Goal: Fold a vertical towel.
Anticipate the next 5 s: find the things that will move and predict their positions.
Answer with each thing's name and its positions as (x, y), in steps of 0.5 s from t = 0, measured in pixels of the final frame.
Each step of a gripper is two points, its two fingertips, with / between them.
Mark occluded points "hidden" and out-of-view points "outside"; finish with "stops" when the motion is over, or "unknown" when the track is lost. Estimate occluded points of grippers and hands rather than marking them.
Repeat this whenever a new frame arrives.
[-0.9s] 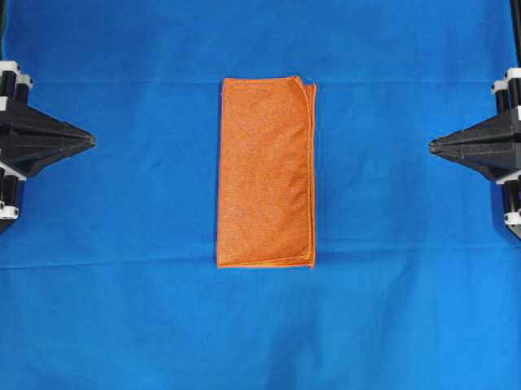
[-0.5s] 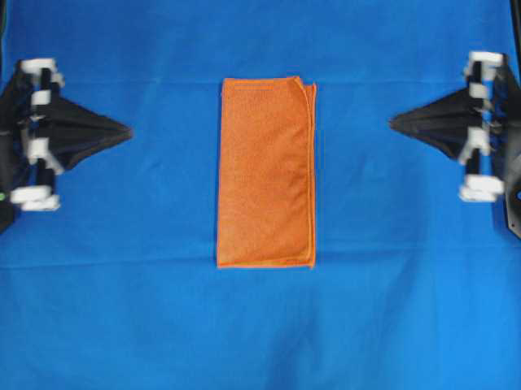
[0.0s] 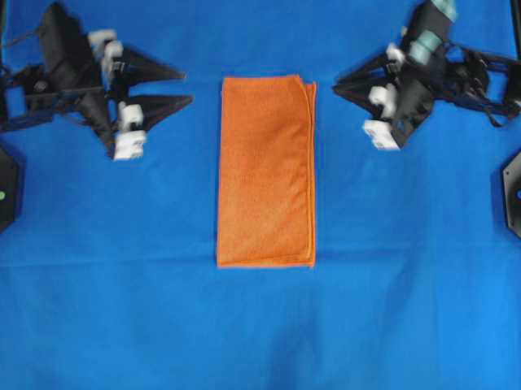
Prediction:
orange towel: (266, 172) (266, 172) (266, 170) (267, 167) (267, 165) (268, 146) (270, 134) (270, 158) (270, 175) (271, 178) (271, 179)
robot's left gripper: (184, 72)/(194, 105) (211, 62)/(230, 99) (225, 67)/(244, 101) (230, 84)/(234, 90) (232, 75)/(235, 81) (234, 54)/(238, 59) (233, 52)/(236, 58) (226, 107)/(227, 115) (231, 182)/(231, 190) (234, 203)/(233, 211) (236, 205)/(236, 212)
robot's right gripper: (328, 101)/(340, 73) (298, 105)/(319, 68) (298, 106)/(319, 72) (305, 99)/(312, 87) (304, 92)/(311, 80) (304, 65)/(312, 53) (305, 48)/(314, 35) (304, 110)/(310, 95) (306, 178)/(308, 161) (308, 207)/(309, 191) (309, 212)/(310, 195)

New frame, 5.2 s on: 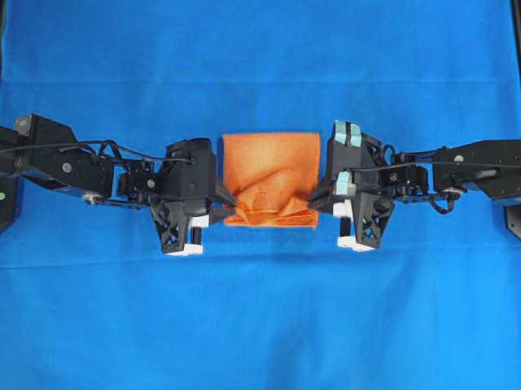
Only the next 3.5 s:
robot's left gripper: (237, 201)/(236, 216) (233, 194)/(230, 234) (213, 176)/(207, 222) (137, 145)/(130, 197) (81, 146)/(74, 193) (78, 152)/(73, 192) stops
robot's right gripper: (308, 217)/(310, 192) (312, 237)/(313, 189) (325, 214)/(324, 159) (391, 188)/(389, 129) (434, 188)/(432, 133) stops

